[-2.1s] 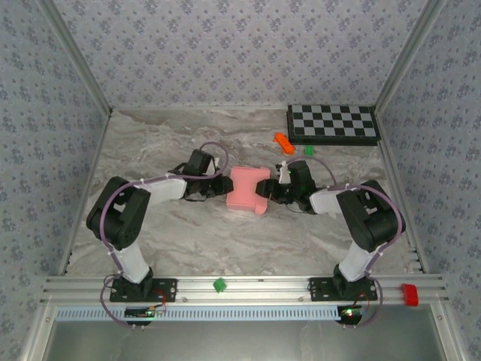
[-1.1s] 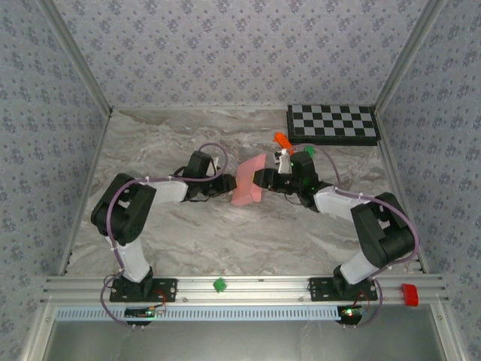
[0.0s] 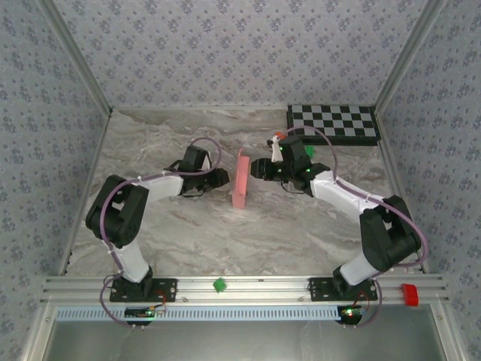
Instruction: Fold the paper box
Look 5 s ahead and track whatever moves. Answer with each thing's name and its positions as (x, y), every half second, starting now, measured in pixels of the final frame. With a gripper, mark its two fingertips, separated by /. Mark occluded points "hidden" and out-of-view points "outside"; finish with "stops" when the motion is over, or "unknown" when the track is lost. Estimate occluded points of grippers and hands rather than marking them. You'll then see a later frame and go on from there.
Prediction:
robot's left gripper: (220, 183)/(227, 179) (226, 177)/(233, 174) (222, 170)/(230, 168) (213, 156)/(226, 155) (228, 156)/(245, 162) (234, 167)/(248, 176) (234, 169)/(245, 177) (231, 172)/(241, 179) (234, 173)/(242, 182) (240, 176)/(245, 187) (244, 181)/(246, 192)
robot's right gripper: (252, 169)/(260, 169) (250, 194)/(257, 194) (242, 195)/(248, 196) (266, 188)/(274, 189) (279, 188)/(288, 190) (281, 189)/(291, 191) (282, 191)/(292, 193) stops

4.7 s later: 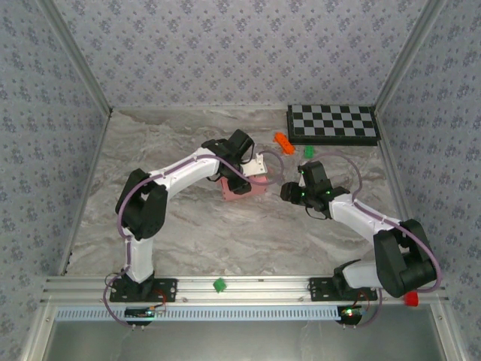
robot's left gripper: (242, 178)/(245, 189) (245, 181)/(246, 193) (246, 177)/(247, 194) (245, 170)/(248, 189) (206, 144)/(222, 157) (201, 170)/(218, 174) (212, 177)/(224, 179) (216, 180)/(225, 181) (218, 182)/(225, 183) stops
robot's right gripper: (284, 192)/(295, 194) (285, 193)/(296, 195) (286, 193)/(297, 195) (289, 193)/(301, 195) (285, 180)/(297, 180) (274, 175)/(284, 174) (272, 180)/(280, 179) (270, 180)/(277, 180) (269, 181)/(276, 180) stops

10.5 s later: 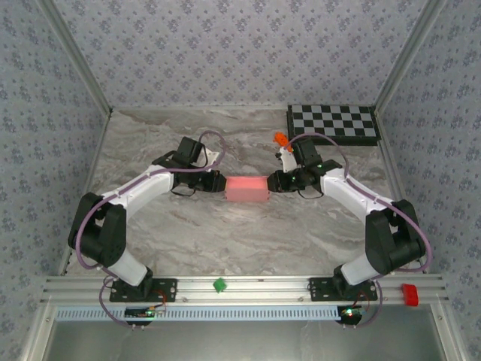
robot's left gripper: (223, 186)/(225, 187) (221, 184)/(228, 185) (218, 173)/(228, 172) (221, 175)/(231, 173) (221, 176)/(230, 174) (221, 181)/(229, 179) (220, 185)/(228, 183) (220, 186)/(228, 184) (214, 173)/(230, 173) (235, 166)/(249, 181) (241, 177)/(246, 195)
robot's right gripper: (268, 186)/(273, 186) (267, 184)/(275, 184) (266, 175)/(275, 175) (266, 175)/(276, 176) (266, 175)/(275, 176) (266, 180)/(275, 182) (267, 185)/(275, 186) (266, 183)/(275, 184) (269, 174)/(281, 174) (287, 181)/(299, 182) (293, 184)/(305, 186)

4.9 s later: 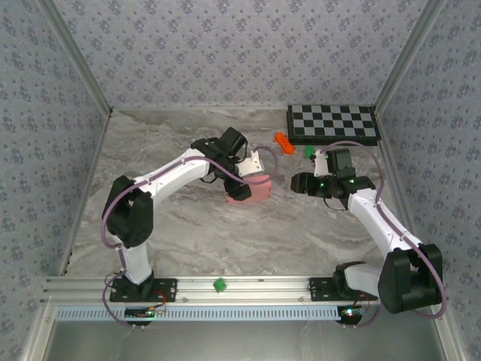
pink paper box: (248, 190) (249, 190) (250, 190) (243, 182) hidden hidden (228, 178) stops
robot's left gripper: (240, 176)/(246, 194) (244, 180)/(247, 195) (246, 184)/(248, 193) (241, 177)/(243, 186) (226, 169)/(229, 178) (226, 169)/(229, 179) (227, 170)/(232, 189) (222, 164)/(233, 185) (174, 157)/(197, 166) (136, 173)/(163, 173) (134, 182)/(159, 180)
robot's right gripper: (292, 184)/(305, 186) (293, 185)/(305, 187) (294, 186)/(306, 188) (295, 186)/(307, 188) (296, 187)/(308, 189) (296, 188)/(308, 191) (297, 189)/(309, 191) (299, 189)/(311, 192) (321, 188)/(335, 192) (339, 183)/(354, 188) (333, 173)/(348, 176)

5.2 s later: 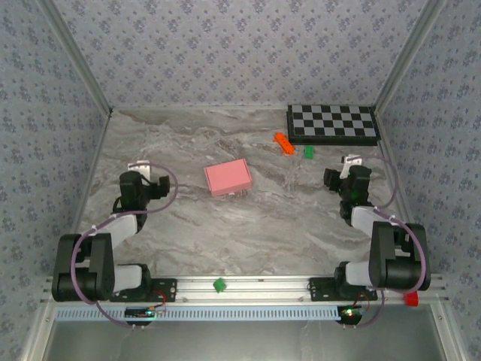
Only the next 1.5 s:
robot's right gripper: (331, 170)/(346, 172) (326, 171)/(342, 172) (320, 171)/(345, 172) (320, 171)/(345, 172)

